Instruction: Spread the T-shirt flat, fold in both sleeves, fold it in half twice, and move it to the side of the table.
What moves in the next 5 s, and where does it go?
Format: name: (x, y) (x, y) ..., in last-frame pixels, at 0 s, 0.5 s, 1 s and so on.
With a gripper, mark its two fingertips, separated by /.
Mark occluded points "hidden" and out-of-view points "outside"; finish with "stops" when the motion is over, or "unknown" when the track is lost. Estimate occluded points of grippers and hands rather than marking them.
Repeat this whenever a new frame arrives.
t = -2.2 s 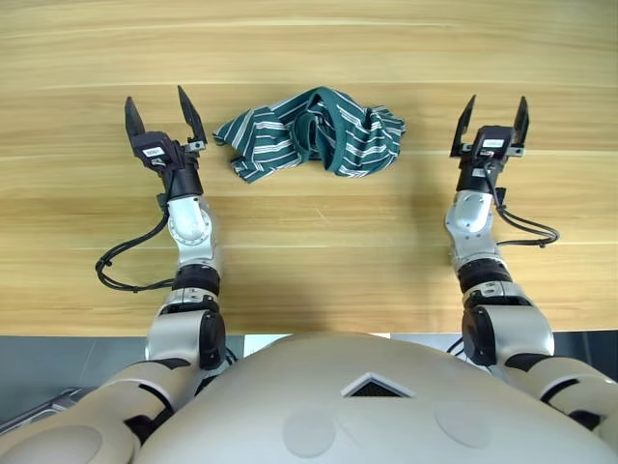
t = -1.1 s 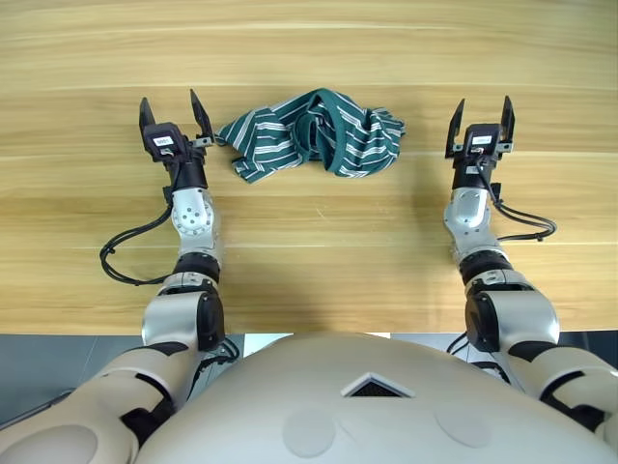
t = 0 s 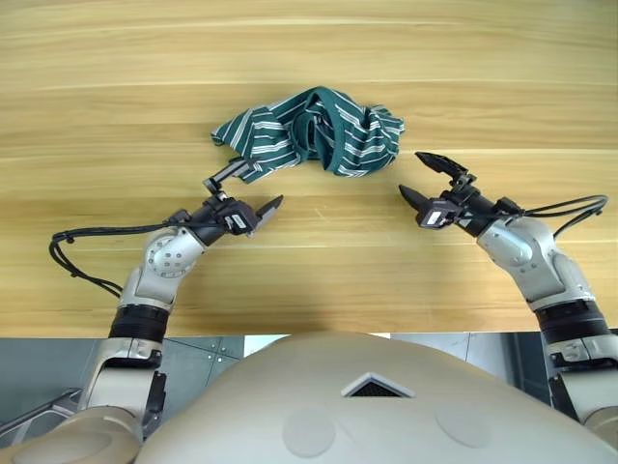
green striped T-shirt: (312, 134) (312, 134) (312, 134) (311, 132) (316, 126) (327, 120) (335, 114) stops
left gripper: (259, 158)/(283, 195) (254, 144)/(279, 179) (253, 142)/(277, 176) (250, 139)/(274, 175) (256, 138)/(279, 173) (262, 143)/(281, 180) (255, 148)/(266, 187) (251, 132)/(267, 171) (253, 130)/(269, 161) (258, 133)/(265, 148) (221, 97)/(224, 99)
right gripper: (399, 185)/(414, 153) (372, 171)/(384, 136) (368, 172)/(378, 149) (384, 146)/(386, 141) (399, 112)/(403, 109) (433, 62)/(437, 59) (446, 33)/(452, 29) (444, 39)/(450, 35) (439, 52)/(444, 49) (439, 54)/(444, 51) (473, 45)/(479, 41)

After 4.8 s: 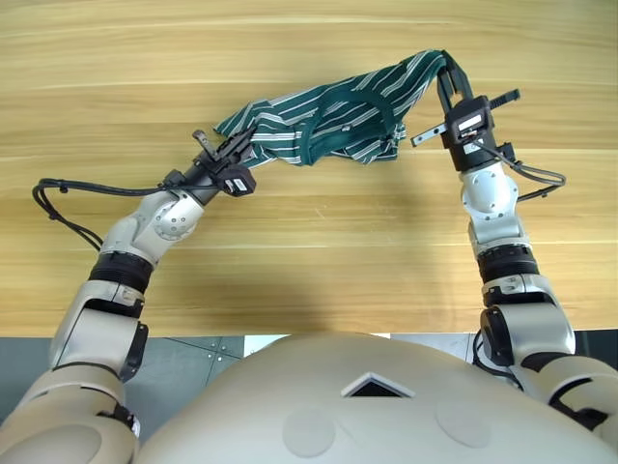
green striped T-shirt: (332, 116) (336, 119) hidden hidden hidden hidden (331, 149) (338, 170) (338, 176) stops
left gripper: (257, 126)/(259, 130) (166, 53)/(173, 54) outside outside outside outside (212, 183)/(235, 203) (176, 119)/(203, 134) (176, 152)/(196, 167) (200, 206)/(211, 227) (198, 199)/(210, 222)
right gripper: (439, 53)/(444, 50) (524, 32)/(530, 27) outside outside outside outside (402, 234)/(414, 219) (370, 248)/(378, 232) (373, 163)/(389, 140) (413, 39)/(441, 9) (433, 40)/(461, 14)

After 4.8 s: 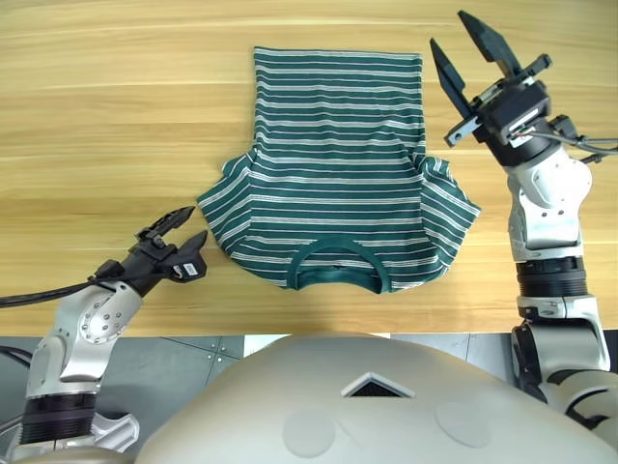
green striped T-shirt: (338, 176) (338, 176) (338, 177) (339, 177) (341, 175) (343, 174) (345, 174) (346, 180) (345, 191) (344, 178) (338, 173)
left gripper: (195, 206)/(208, 230) (203, 188)/(215, 209) (211, 176)/(221, 192) (224, 186)/(225, 189) (230, 171)/(232, 175) (250, 174)/(252, 177) (277, 192)/(283, 202) (280, 202)/(292, 226) (288, 217)/(298, 247) (270, 178)/(280, 206) (249, 164)/(259, 190)
right gripper: (431, 38)/(459, 11) (438, 44)/(465, 19) (444, 49)/(471, 25) (447, 50)/(473, 28) (444, 56)/(470, 35) (441, 60)/(466, 40) (436, 62)/(462, 42) (430, 67)/(455, 46) (454, 58)/(481, 39) (439, 78)/(462, 59) (461, 107)/(483, 89)

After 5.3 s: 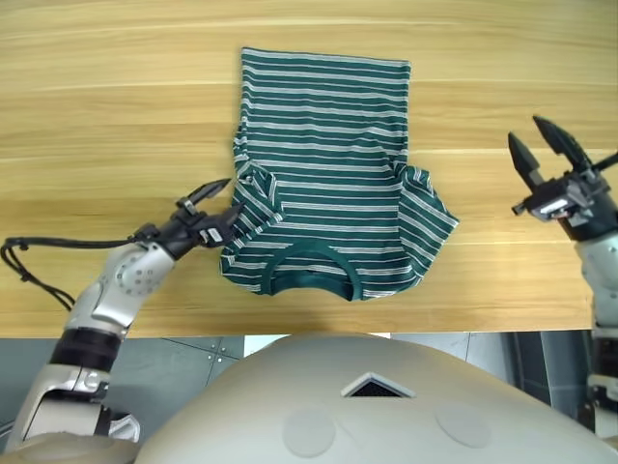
left gripper: (232, 179)/(244, 203) (228, 151)/(251, 179) (237, 150)/(258, 179) (245, 149)/(266, 180) (247, 151)/(267, 181) (249, 153)/(269, 183) (243, 153)/(261, 183) (210, 167)/(226, 196) (214, 229)/(220, 257) (231, 252)/(233, 273) (250, 265)/(251, 276)
right gripper: (509, 132)/(533, 116) (460, 248)/(468, 236) (452, 232)/(458, 223) (445, 215)/(447, 210) (411, 210)/(413, 206) (385, 212)/(389, 206) (376, 223)/(386, 204) (399, 219)/(411, 192) (442, 186)/(459, 158) (451, 198)/(468, 172) (453, 223)/(467, 198)

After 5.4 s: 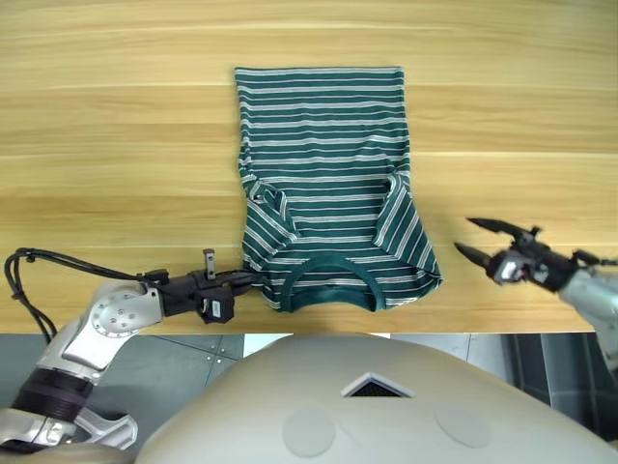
green striped T-shirt: (328, 189) (327, 185) (327, 185) (327, 185) (326, 182) (326, 163) (325, 148) (324, 132) (323, 120) (327, 121) (346, 135)
left gripper: (266, 276)/(266, 279) (278, 249)/(279, 254) (280, 249)/(281, 254) (280, 258)/(281, 262) (255, 258)/(257, 262) (249, 212)/(252, 219) (241, 160)/(252, 177) (233, 109)/(253, 134) (216, 62)/(247, 94) (160, 35)/(216, 60) (131, 7)/(200, 21)
right gripper: (454, 243)/(466, 218) (431, 288)/(436, 262) (422, 277)/(425, 259) (419, 265)/(419, 260) (421, 254)/(422, 249) (424, 209)/(427, 202) (415, 159)/(425, 142) (405, 110)/(424, 81) (369, 87)/(389, 50) (269, 162)/(269, 133) (341, 179)/(345, 152)

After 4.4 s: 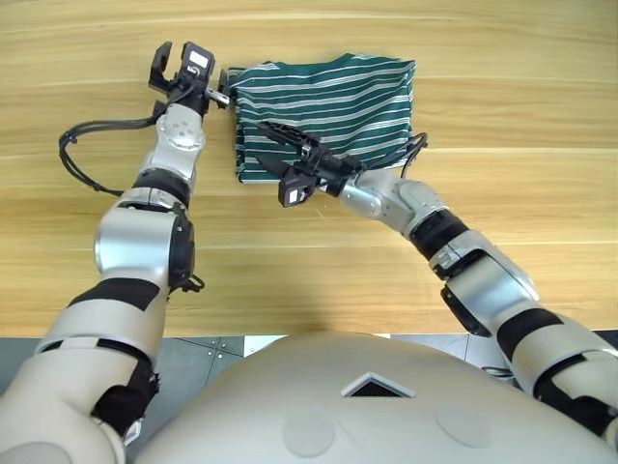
green striped T-shirt: (323, 119) (340, 128) (369, 164) (359, 159) (314, 145) (332, 184) (329, 184) (326, 184) stops
left gripper: (170, 42)/(223, 69) (120, 9)/(185, 26) (176, 0)/(256, 0) (351, 69)/(354, 107) (264, 66)/(277, 108) (251, 137)/(289, 171) (247, 171)/(269, 206) (242, 206)/(248, 242) (247, 227)/(246, 256) (258, 237)/(258, 256) (269, 247)/(269, 255)
right gripper: (255, 157)/(257, 125) (325, 186)/(320, 164) (406, 152)/(445, 102) (449, 23)/(510, 4) (405, 66)/(444, 28) (401, 99)/(433, 65) (399, 158)/(417, 127) (396, 218)/(401, 189) (397, 244)/(397, 216) (400, 248)/(402, 219) (403, 252)/(406, 223)

